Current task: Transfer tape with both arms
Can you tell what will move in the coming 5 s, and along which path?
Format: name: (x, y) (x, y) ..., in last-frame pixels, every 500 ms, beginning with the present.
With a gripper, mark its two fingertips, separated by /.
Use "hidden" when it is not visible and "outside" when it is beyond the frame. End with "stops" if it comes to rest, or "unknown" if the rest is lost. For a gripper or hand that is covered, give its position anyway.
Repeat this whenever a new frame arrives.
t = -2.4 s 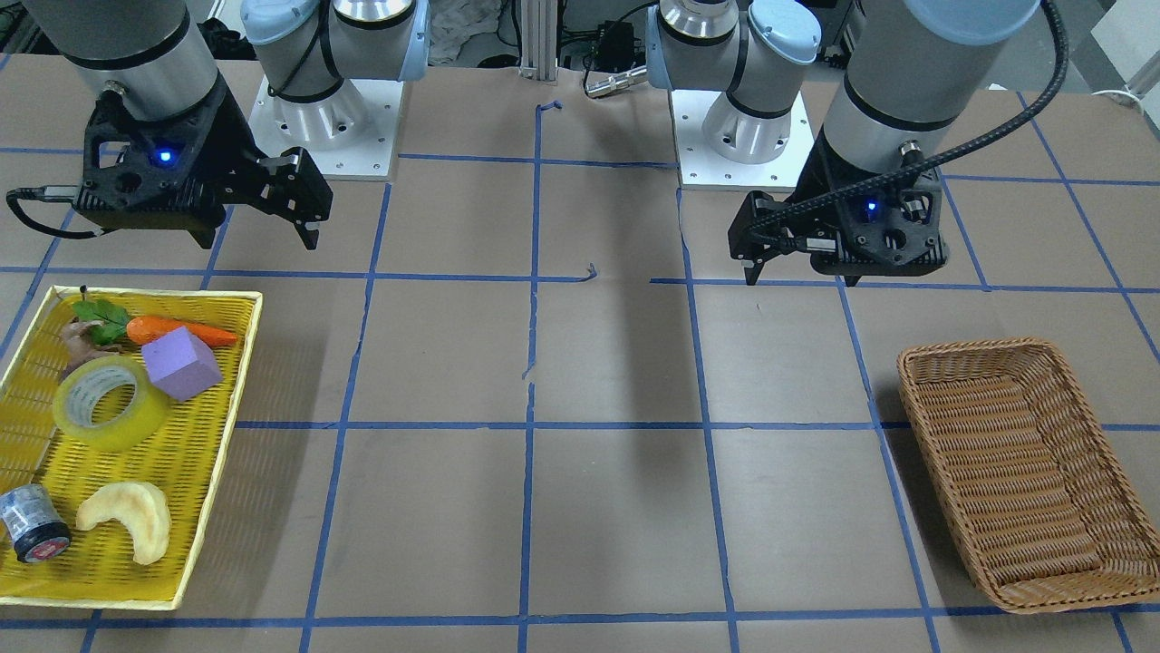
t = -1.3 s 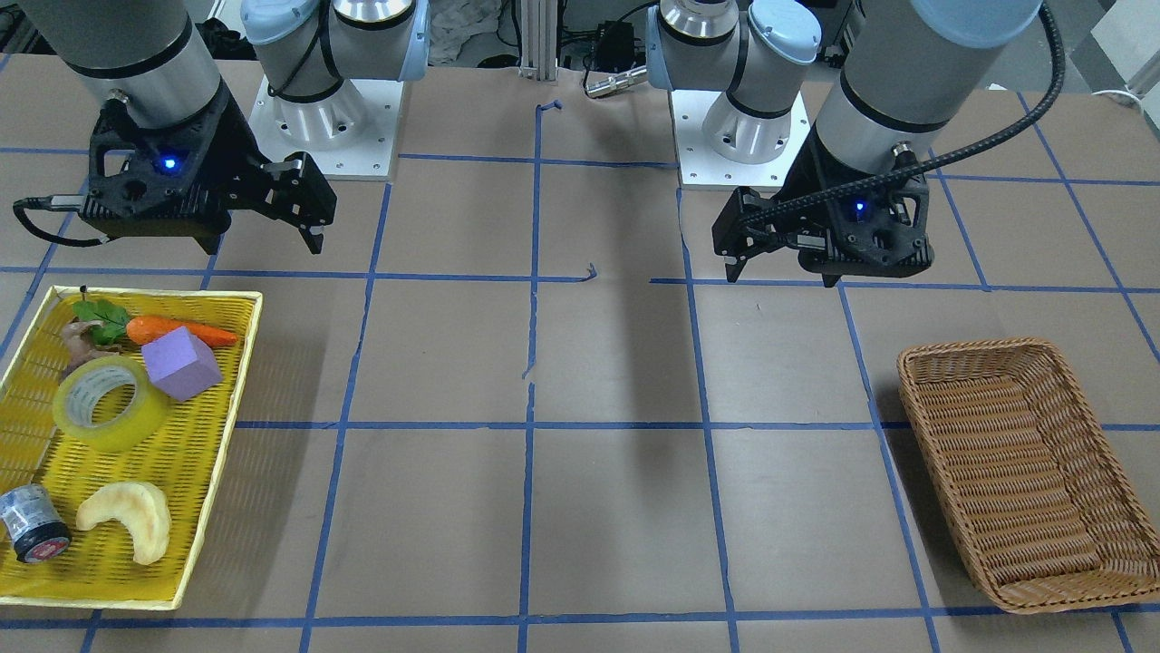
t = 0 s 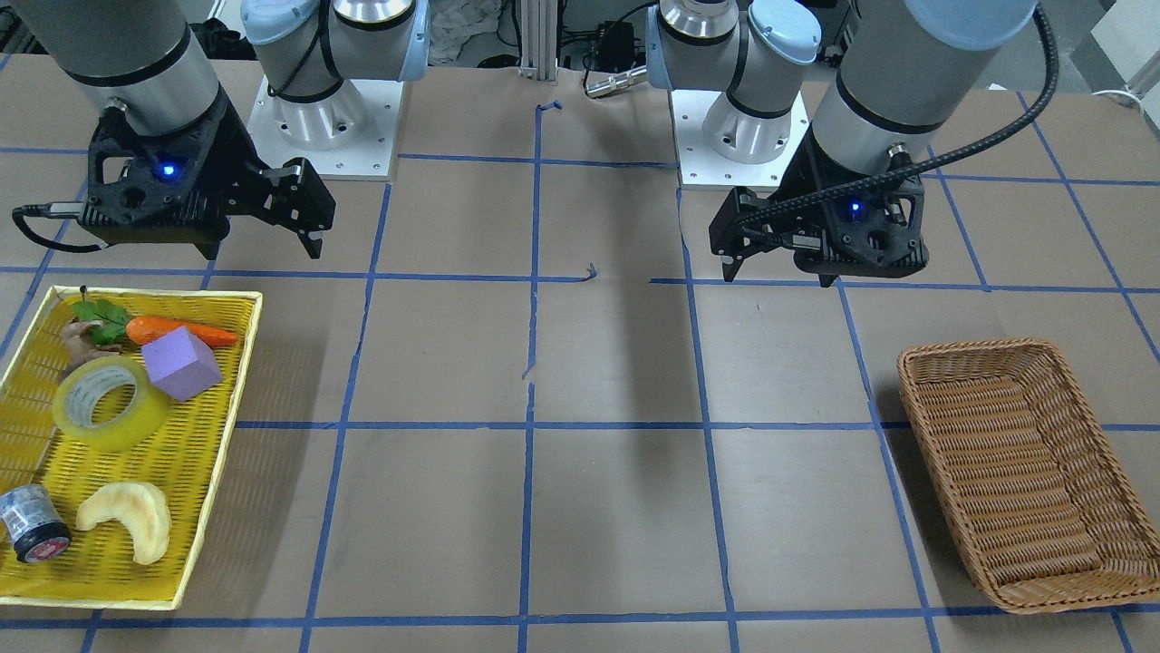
robot's right gripper: (314, 250)/(220, 251) (311, 251)/(217, 252) (313, 251)/(219, 252) (313, 252)/(220, 253) (311, 254)/(217, 254) (307, 259)/(213, 259) (287, 271)/(191, 273) (206, 288)/(109, 301) (89, 336)/outside (87, 404)/(9, 435) (103, 413)/(47, 438)

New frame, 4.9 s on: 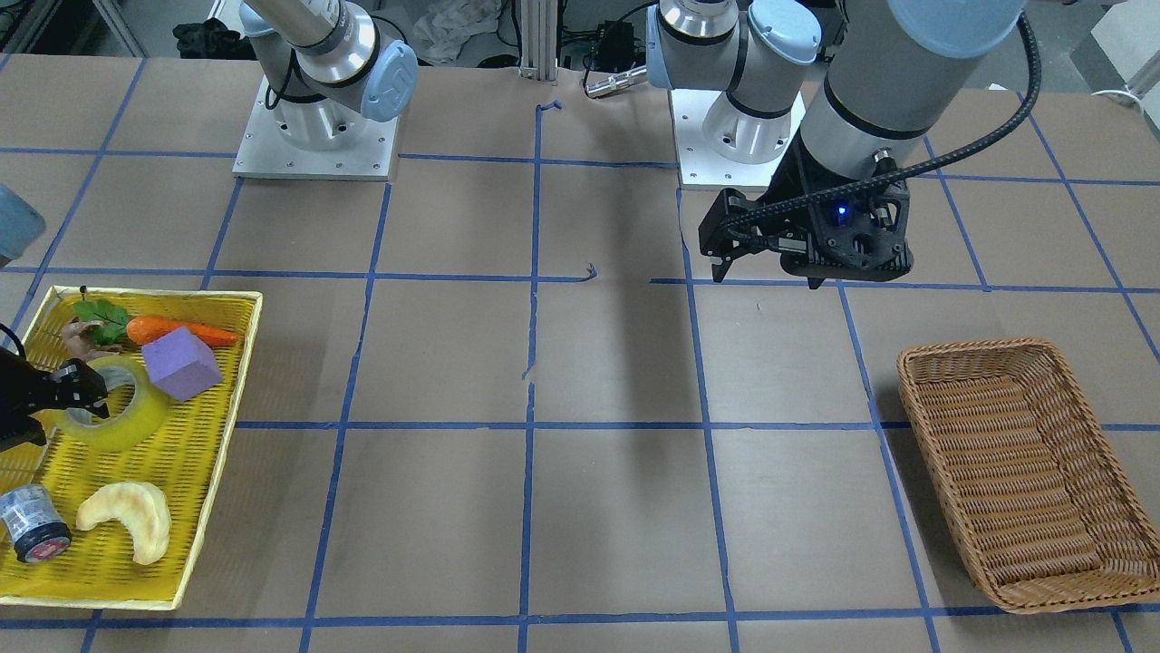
yellow tape roll: (109, 403) (117, 419) (125, 435) (134, 451) (276, 476) (430, 502) (521, 518) stops
robot's left gripper: (805, 282)/(719, 277) (805, 284)/(719, 278) (806, 285)/(719, 279) (806, 286)/(720, 280) (806, 289)/(720, 283) (810, 289)/(724, 284) (813, 291)/(726, 286) (812, 292)/(726, 288) (814, 300)/(727, 295) (807, 318)/(719, 312) (727, 362)/(639, 351)
robot's right gripper: (104, 413)/(41, 439) (83, 420)/(66, 428) (46, 430)/(28, 438) (86, 464)/(64, 473) (274, 495)/(254, 502) (439, 514)/(422, 518) (499, 524)/(483, 528) (515, 521)/(473, 530) (514, 496)/(435, 512) (387, 407)/(293, 413) (319, 299)/(221, 304)

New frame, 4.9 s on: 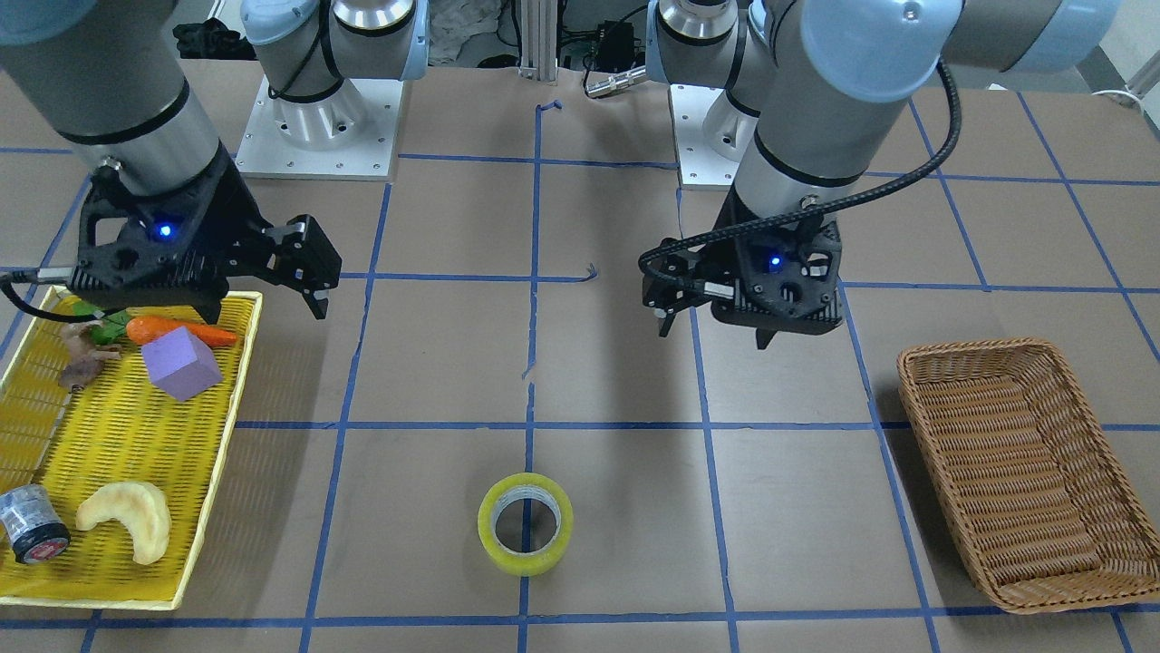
yellow tape roll: (526, 524) (526, 524) (526, 524) (526, 524) (530, 515) (535, 505) (648, 492) (809, 478) (948, 464) (978, 450) (1002, 440)
robot's left gripper: (755, 341)/(667, 330) (656, 455)/(574, 443) (627, 525)/(553, 516) (605, 545)/(534, 538) (598, 536)/(531, 528) (579, 517)/(553, 514) (621, 512)/(604, 510) (810, 508)/(791, 506) (1007, 469)/(989, 465) (1040, 446)/(1023, 441) (1048, 458)/(1027, 453)
robot's right gripper: (321, 314)/(223, 319) (322, 279)/(224, 284) stops

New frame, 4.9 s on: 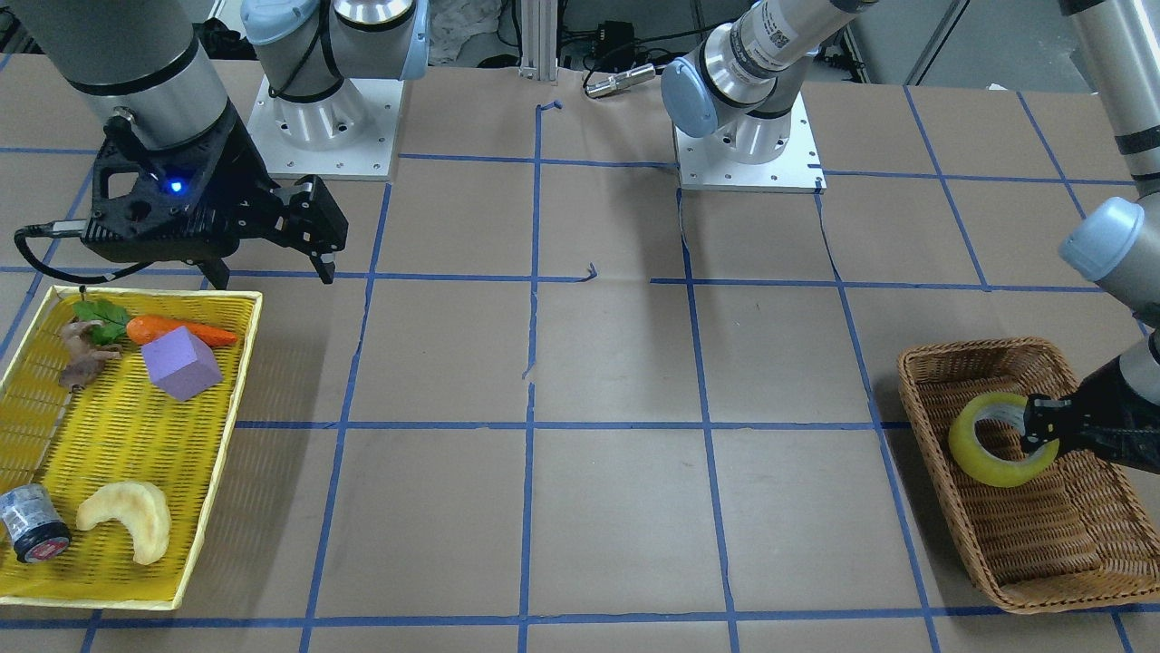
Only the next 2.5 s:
robot's left gripper: (1044, 453)/(1026, 449) (1098, 466)/(1028, 453) (1059, 451)/(980, 446) (943, 386)/(864, 381) (849, 309)/(763, 303) (819, 293)/(731, 285)

